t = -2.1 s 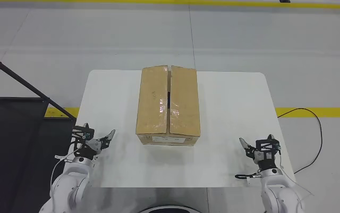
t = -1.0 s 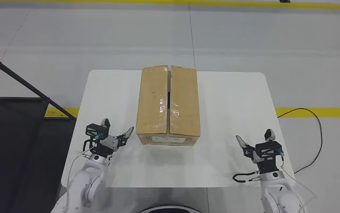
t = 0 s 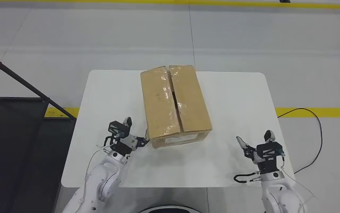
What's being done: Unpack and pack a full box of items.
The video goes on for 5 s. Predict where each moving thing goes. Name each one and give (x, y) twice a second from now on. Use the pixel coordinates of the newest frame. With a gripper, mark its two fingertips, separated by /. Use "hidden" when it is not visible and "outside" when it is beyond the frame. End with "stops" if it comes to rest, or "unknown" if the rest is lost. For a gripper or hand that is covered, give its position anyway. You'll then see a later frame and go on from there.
brown cardboard box: (175, 106) (179, 105) (179, 105) (179, 105) (179, 105) (178, 102) (177, 99) stops
clear packing tape strip: (165, 69) (165, 68) (165, 68) (165, 68) (164, 68) (161, 65) (158, 64) (157, 63) stops
robot's left gripper: (126, 117)/(154, 130) (136, 115)/(164, 130) (102, 117)/(131, 125) (86, 122)/(114, 125) (86, 122)/(114, 125) (87, 121)/(115, 125) (89, 121)/(118, 126) (109, 118)/(136, 130) (136, 115)/(161, 133) (142, 114)/(168, 130) (151, 116)/(176, 133)
robot's right gripper: (235, 138)/(270, 131) (234, 139)/(270, 130) (231, 136)/(267, 128) (214, 137)/(247, 126) (209, 129)/(242, 120) (207, 122)/(240, 113) (207, 115)/(240, 107) (217, 117)/(251, 110) (233, 128)/(266, 123) (235, 130)/(267, 124) (235, 130)/(267, 124)

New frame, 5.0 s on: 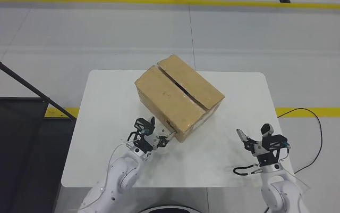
brown cardboard box: (178, 97) (178, 97) (178, 97) (178, 97) (179, 97) (180, 99) (181, 100) (183, 102) (185, 104) (187, 105) (188, 106)
clear packing tape strip: (156, 65) (156, 65) (156, 65) (156, 65) (155, 66) (155, 68) (154, 70) (154, 72) (153, 75) (153, 78) (152, 80)
robot's left gripper: (151, 116)/(176, 133) (129, 116)/(156, 127) (108, 115)/(136, 123) (100, 98)/(128, 102) (106, 69)/(134, 74) (119, 73)/(144, 82) (123, 79)/(145, 89) (126, 86)/(148, 99) (127, 93)/(148, 109) (132, 96)/(152, 115) (135, 100)/(154, 120)
robot's right gripper: (235, 130)/(267, 124) (231, 128)/(263, 120) (227, 124)/(260, 116) (227, 124)/(260, 116) (227, 124)/(260, 116) (227, 124)/(260, 116) (227, 124)/(260, 116) (227, 124)/(260, 116) (227, 124)/(260, 116) (236, 122)/(269, 118) (239, 123)/(272, 119)

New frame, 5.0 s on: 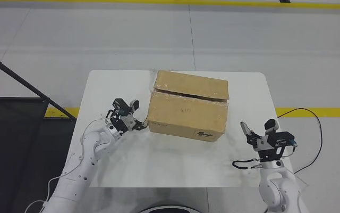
clear packing tape strip: (152, 80) (152, 80) (153, 80) (149, 79) (131, 81) (126, 94) (127, 102) (127, 103) (125, 104) stops
robot's left gripper: (135, 100)/(154, 120) (116, 80)/(144, 91) (132, 74)/(157, 88) (125, 70)/(153, 81) (102, 74)/(134, 80) (93, 90)/(126, 96) (98, 101)/(129, 111) (101, 107)/(131, 120) (88, 110)/(116, 127) (75, 107)/(101, 121) (75, 110)/(100, 124)
robot's right gripper: (239, 123)/(272, 119) (241, 123)/(273, 120) (251, 129)/(282, 129) (248, 125)/(280, 125) (244, 121)/(276, 118) (244, 120)/(277, 116) (243, 121)/(276, 116) (242, 122)/(275, 113) (250, 119)/(276, 109) (245, 99)/(258, 95) (234, 85)/(235, 88)

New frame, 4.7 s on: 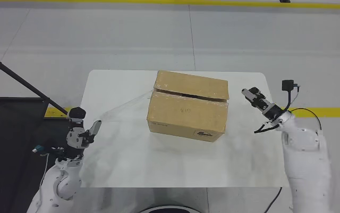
brown cardboard box: (188, 106) (188, 106) (182, 108) (176, 109) (171, 110) (169, 110) (169, 110) (169, 110) (169, 110) (169, 110) (169, 115)
clear packing tape strip: (123, 106) (123, 106) (118, 106) (114, 108) (110, 109) (110, 110) (110, 110) (108, 109) stops
robot's left gripper: (74, 107)/(100, 122) (76, 110)/(102, 125) (82, 110)/(106, 126) (86, 111)/(110, 128) (86, 112)/(110, 129) (86, 110)/(111, 125) (86, 110)/(111, 125) (81, 109)/(107, 121) (79, 109)/(103, 119) (83, 108)/(107, 120) (94, 110)/(119, 128)
robot's right gripper: (243, 90)/(249, 90) (229, 85)/(230, 88) (219, 87)/(221, 88) (214, 89)/(215, 89) (207, 87)/(209, 87) (213, 92)/(215, 87) (226, 119)/(225, 102) (224, 112)/(222, 101) (214, 107)/(208, 104) (218, 111)/(203, 106) (202, 154)/(193, 138)

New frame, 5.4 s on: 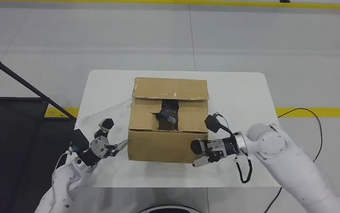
brown cardboard box: (169, 119) (169, 121) (169, 121) (169, 121) (169, 118) (169, 112) stops
robot's left gripper: (107, 117)/(129, 141) (109, 120)/(130, 146) (108, 120)/(130, 146) (108, 120)/(130, 146) (108, 120)/(130, 146) (108, 120)/(130, 146) (108, 120)/(130, 146) (110, 120)/(132, 146) (101, 118)/(125, 142) (75, 116)/(97, 135) (63, 115)/(84, 130)
robot's right gripper: (194, 166)/(192, 145) (219, 135)/(201, 120) (223, 119)/(204, 112) (208, 95)/(198, 109) (206, 83)/(196, 98) (210, 55)/(199, 71) (200, 48)/(198, 64) (194, 54)/(198, 69) (188, 55)/(185, 66) (181, 61)/(178, 72) (165, 84)/(170, 94)

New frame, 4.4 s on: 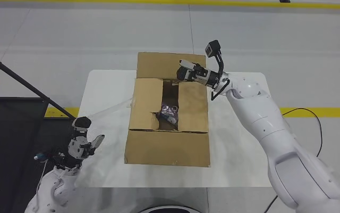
brown cardboard box: (169, 110) (169, 110) (169, 110) (169, 110) (166, 110) (163, 109) stops
clear packing tape strip: (106, 111) (106, 111) (106, 111) (105, 111) (100, 112) (92, 116) stops
robot's left gripper: (81, 116)/(103, 137) (62, 114)/(84, 130) (61, 116)/(83, 132) (59, 119)/(80, 133) (48, 123)/(68, 135) (40, 126)/(59, 138) (41, 126)/(59, 138) (39, 125)/(56, 136) (39, 112)/(62, 128) (49, 100)/(80, 118) (115, 86)/(151, 113)
robot's right gripper: (181, 61)/(178, 72) (167, 81)/(171, 91) (155, 89)/(161, 100) (147, 76)/(151, 90) (119, 77)/(130, 88) (106, 87)/(122, 97) (104, 90)/(121, 101) (110, 89)/(122, 95) (136, 88)/(138, 89) (182, 97)/(172, 91) (224, 105)/(207, 95)

